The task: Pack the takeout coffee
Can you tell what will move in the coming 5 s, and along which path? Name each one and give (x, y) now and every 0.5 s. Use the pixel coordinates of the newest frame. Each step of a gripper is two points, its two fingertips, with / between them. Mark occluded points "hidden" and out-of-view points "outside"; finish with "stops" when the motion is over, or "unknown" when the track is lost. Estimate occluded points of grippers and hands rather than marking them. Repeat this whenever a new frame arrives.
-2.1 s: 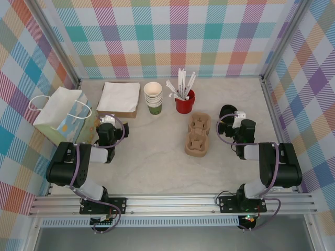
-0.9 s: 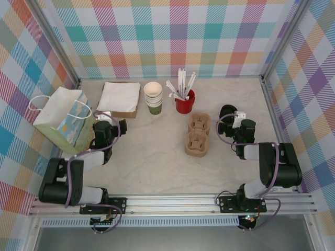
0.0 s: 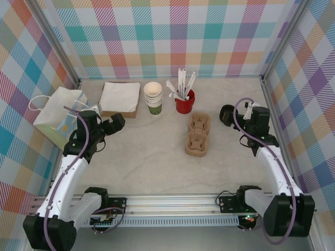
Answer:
green paper cup: (153, 93) (153, 93) (153, 93) (153, 93) (153, 93) (153, 93) (153, 93) (154, 93) (154, 93) (153, 89) (152, 84)
brown cardboard cup carrier: (198, 134) (198, 134) (198, 134) (198, 133) (198, 128) (198, 122) (198, 116) stops
robot's left gripper: (104, 124)/(120, 117) (117, 115)/(130, 108) (125, 117)/(138, 109) (123, 118)/(137, 109) (123, 120)/(137, 111) (124, 113)/(138, 104) (131, 97)/(143, 91) (139, 88)/(148, 85) (145, 91)/(148, 90) (145, 88)/(146, 88) (144, 85)/(144, 85)
robot's right gripper: (227, 114)/(245, 118) (221, 128)/(236, 137) (205, 141)/(219, 149) (199, 143)/(213, 150) (198, 128)/(211, 134) (199, 121)/(212, 127) (206, 119)/(221, 125) (210, 130)/(225, 136) stops

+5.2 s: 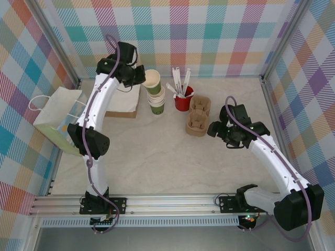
green paper cup: (152, 82) (152, 97) (156, 112) (169, 127) (174, 136) (176, 142) stops
robot's left gripper: (142, 79)/(142, 79) (137, 81)/(137, 81) (144, 110)/(144, 110) (160, 124)/(160, 124) (167, 135)/(167, 135) (168, 137)/(170, 137) (162, 133)/(170, 133) (151, 116)/(167, 117) (135, 111)/(155, 111) (129, 110)/(150, 109) (126, 111)/(147, 109)
robot's right gripper: (211, 132)/(226, 138) (211, 131)/(227, 138) (213, 131)/(228, 138) (213, 132)/(228, 140) (213, 132)/(229, 140) (213, 133)/(229, 141) (214, 135)/(230, 142) (214, 134)/(232, 139) (216, 126)/(234, 127) (218, 116)/(231, 117) (218, 114)/(228, 114)

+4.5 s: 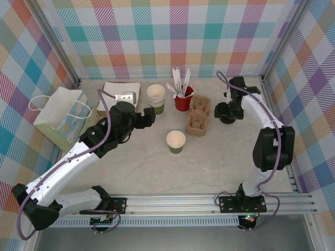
black cup lid: (229, 112) (229, 112) (229, 112) (229, 112) (229, 112) (224, 108) (208, 115) (195, 119) (192, 120) (189, 120) (189, 122)
robot's left gripper: (129, 110)/(150, 109) (126, 111)/(147, 109) (123, 112)/(145, 110) (123, 112)/(145, 110) (124, 112)/(146, 110) (140, 107)/(160, 111) (167, 104)/(181, 120) (182, 105)/(191, 125) (185, 109)/(191, 127) (187, 113)/(191, 127) (186, 115)/(190, 129)
robot's right gripper: (218, 116)/(231, 117) (218, 114)/(228, 114) (219, 113)/(225, 113) (220, 113)/(224, 113) (221, 113)/(222, 113) (215, 109)/(216, 109) (203, 112)/(204, 112) (192, 117)/(192, 117) (189, 118)/(189, 118) (186, 119)/(187, 119) (184, 121)/(186, 122)

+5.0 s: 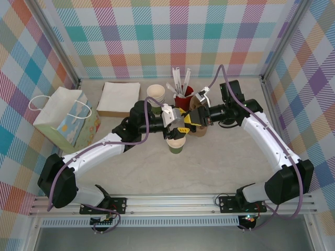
black cup lid: (189, 122) (189, 123) (189, 123) (187, 123) (183, 123) (183, 124) (182, 124) (181, 124) (181, 126) (180, 127) (179, 128)
robot's left gripper: (186, 115)/(190, 129) (186, 117)/(189, 130) (185, 116)/(189, 131) (180, 112)/(186, 134) (185, 113)/(190, 134) (185, 115)/(189, 133) (184, 117)/(188, 134) (184, 116)/(188, 134) (182, 118)/(187, 136) (180, 117)/(185, 138) (176, 117)/(182, 137)
robot's right gripper: (184, 121)/(186, 122) (185, 122)/(187, 123) (185, 123)/(185, 124) (183, 122)/(183, 123) (180, 123)/(180, 123) (180, 123)/(180, 123) (180, 124)/(186, 125) (176, 127)/(182, 128) (178, 128)/(180, 128) stops

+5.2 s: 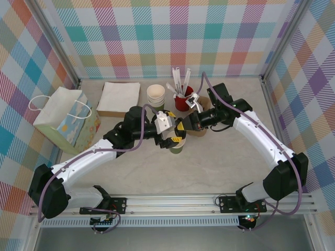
black cup lid: (179, 129) (178, 129) (177, 129) (177, 132) (176, 136) (175, 139) (177, 139) stops
robot's left gripper: (175, 118)/(181, 137) (175, 120)/(180, 137) (175, 121)/(180, 136) (173, 125)/(176, 139) (174, 129)/(174, 143) (177, 133)/(175, 146) (178, 133)/(175, 145) (179, 131)/(176, 147) (181, 129)/(178, 148) (172, 117)/(177, 137) (151, 118)/(166, 125)
robot's right gripper: (179, 128)/(180, 129) (178, 128)/(179, 128) (178, 128)/(180, 129) (190, 126)/(197, 126) (215, 134)/(231, 139) (218, 138)/(237, 143) (218, 139)/(237, 143) (217, 139)/(236, 144) (216, 139)/(235, 144) (209, 137)/(225, 142) (194, 133)/(209, 137)

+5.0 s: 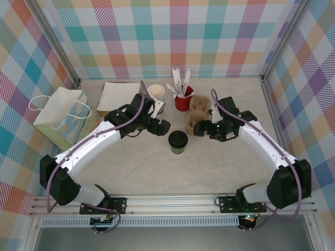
robot's left gripper: (151, 117)/(166, 125) (159, 135)/(171, 137) (162, 139)/(173, 140) (163, 140)/(173, 141) (163, 140)/(173, 141) (164, 140)/(174, 141) (165, 140)/(174, 141) (161, 132)/(174, 132) (151, 123)/(164, 121) (146, 125)/(158, 122) (146, 131)/(157, 126)
robot's right gripper: (195, 133)/(209, 137) (185, 135)/(198, 138) (184, 137)/(196, 139) (185, 138)/(196, 140) (185, 139)/(196, 141) (185, 139)/(196, 141) (185, 139)/(196, 141) (182, 133)/(196, 136) (176, 137)/(190, 143) (169, 130)/(181, 135) (163, 124)/(176, 129)

